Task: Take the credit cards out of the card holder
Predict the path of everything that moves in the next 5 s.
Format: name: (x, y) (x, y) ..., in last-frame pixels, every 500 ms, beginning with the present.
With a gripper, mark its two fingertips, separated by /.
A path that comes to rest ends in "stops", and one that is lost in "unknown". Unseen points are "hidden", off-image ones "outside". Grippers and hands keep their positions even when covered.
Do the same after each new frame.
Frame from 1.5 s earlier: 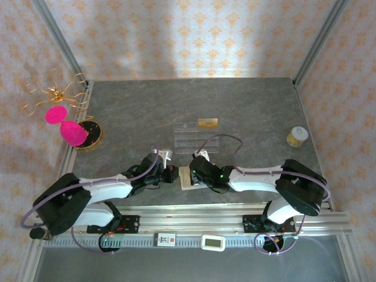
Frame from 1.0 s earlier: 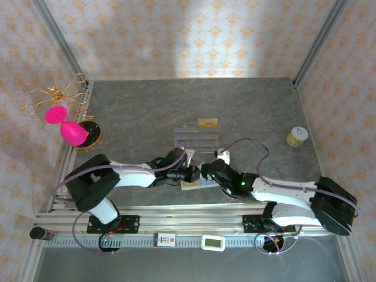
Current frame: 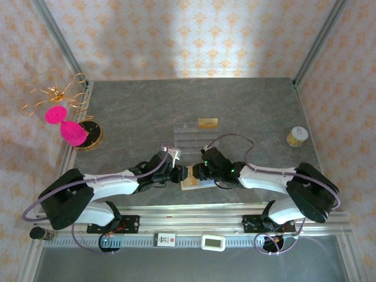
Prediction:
gold credit card: (189, 177) (190, 176) (191, 176) (192, 175) (192, 175) (192, 175) (194, 174) (196, 174) (198, 173) stops
robot's left gripper: (184, 170)/(188, 171) (182, 174)/(182, 174) (183, 173)/(183, 173) (181, 173)/(181, 173) (181, 167)/(185, 168) (179, 164)/(183, 165) (178, 164)/(183, 165) (185, 166)/(189, 167) (194, 174)/(194, 174) stops
robot's right gripper: (195, 170)/(199, 170) (194, 175)/(198, 175) (196, 175)/(196, 175) (199, 174)/(199, 174) (196, 170)/(201, 170) (194, 173)/(198, 174) (197, 173)/(201, 174) (202, 171)/(206, 172) stops

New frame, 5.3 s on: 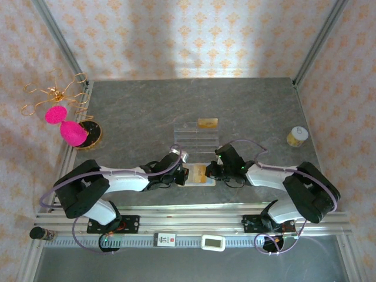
gold credit card: (200, 174) (200, 174) (200, 174) (202, 172) (199, 152) (194, 135) (187, 134) (195, 128) (207, 120) (212, 119) (211, 121)
robot's left gripper: (187, 173)/(187, 173) (195, 172)/(195, 172) (195, 174)/(195, 174) (195, 175)/(195, 175) (182, 149)/(189, 150) (180, 141)/(185, 142) (181, 140)/(183, 141) (182, 133)/(182, 133) (201, 121)/(201, 121) (206, 117)/(206, 117) (204, 121)/(204, 121)
robot's right gripper: (206, 173)/(206, 173) (206, 173)/(206, 173) (204, 173)/(207, 173) (208, 170)/(208, 170) (210, 148)/(210, 148) (198, 136)/(198, 136) (191, 134)/(191, 134) (196, 137)/(199, 137) (226, 136)/(230, 138) (234, 135)/(239, 138) (240, 130)/(244, 134)

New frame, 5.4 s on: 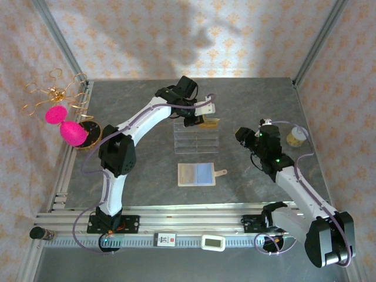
robot's left gripper: (203, 121)/(203, 121) (204, 122)/(204, 122) (205, 116)/(205, 120) (204, 104)/(209, 113) (173, 136)/(184, 140) (160, 146)/(168, 147) (178, 163)/(179, 163) (193, 173)/(193, 173) (193, 166)/(195, 167) (178, 171)/(178, 171) (178, 172)/(178, 172)
robot's right gripper: (239, 131)/(243, 134) (238, 130)/(243, 133) (236, 131)/(241, 134) (220, 138)/(227, 141) (186, 169)/(194, 166) (185, 172)/(190, 170) (190, 170)/(190, 170) (192, 168)/(199, 166) (203, 164)/(208, 164) (187, 172)/(190, 172) (188, 173)/(191, 173)

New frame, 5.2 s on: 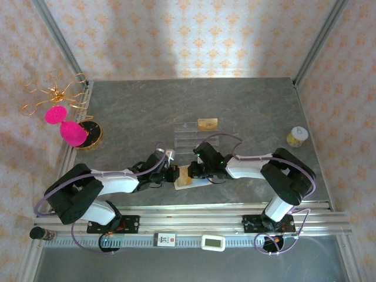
gold credit card: (185, 176) (189, 175) (192, 174) (192, 174) (193, 174) (195, 173) (196, 173) (200, 173) (210, 167) (201, 146) (192, 124)
robot's left gripper: (180, 172)/(180, 172) (179, 171)/(179, 171) (188, 170)/(188, 170) (186, 173)/(186, 173) (186, 173)/(186, 173) (190, 172)/(190, 172) (189, 174)/(189, 174) (190, 174)/(190, 174) (188, 163)/(193, 164) (179, 139)/(186, 140) (179, 129)/(182, 131)
robot's right gripper: (189, 173)/(190, 173) (196, 171)/(196, 171) (196, 169)/(199, 169) (197, 173)/(199, 173) (201, 171)/(201, 171) (201, 171)/(204, 172) (199, 172)/(202, 173) (206, 172)/(206, 172) (213, 166)/(213, 166) (203, 137)/(203, 137) (198, 121)/(198, 121)

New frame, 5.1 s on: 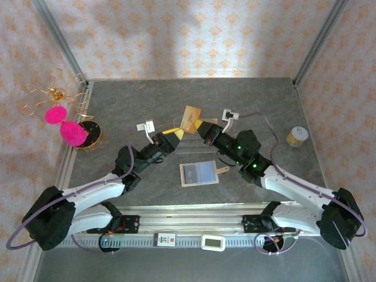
gold credit card: (190, 120) (184, 123) (200, 115) (211, 112) (212, 114) (210, 118) (209, 121) stops
robot's left gripper: (180, 129)/(182, 130) (182, 129)/(182, 129) (189, 116)/(189, 116) (205, 115)/(205, 115) (207, 111)/(207, 111) (203, 119)/(203, 119) (204, 120)/(204, 120) (204, 119)/(204, 119) (203, 114)/(204, 119) (201, 105)/(207, 113) (172, 144)/(179, 145)
robot's right gripper: (197, 121)/(197, 121) (191, 126)/(191, 126) (218, 131)/(221, 132) (236, 137)/(240, 139) (240, 138)/(243, 140) (239, 135)/(242, 137) (239, 135)/(242, 137) (238, 135)/(242, 137) (238, 134)/(241, 137) (215, 143)/(222, 144) (185, 173)/(193, 170)

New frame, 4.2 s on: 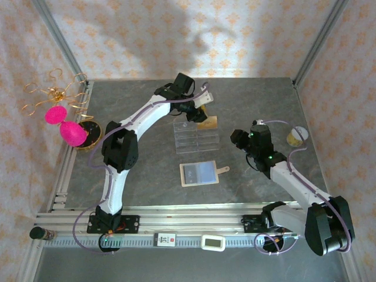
robot's left gripper: (204, 110)/(206, 117) (189, 118)/(196, 124) (164, 144)/(171, 145) (167, 153)/(171, 153) (183, 172)/(183, 172) (202, 173)/(202, 173) (193, 165)/(195, 165) (177, 168)/(178, 168) (180, 174)/(180, 174) (181, 173)/(181, 173) (182, 172)/(182, 172)
robot's right gripper: (234, 134)/(240, 137) (197, 158)/(205, 157) (186, 173)/(193, 170) (190, 172)/(190, 172) (189, 171)/(190, 171) (203, 161)/(208, 161) (208, 161)/(213, 161) (190, 170)/(194, 170) (188, 172)/(191, 172) (191, 172)/(195, 172) (192, 168)/(196, 168)

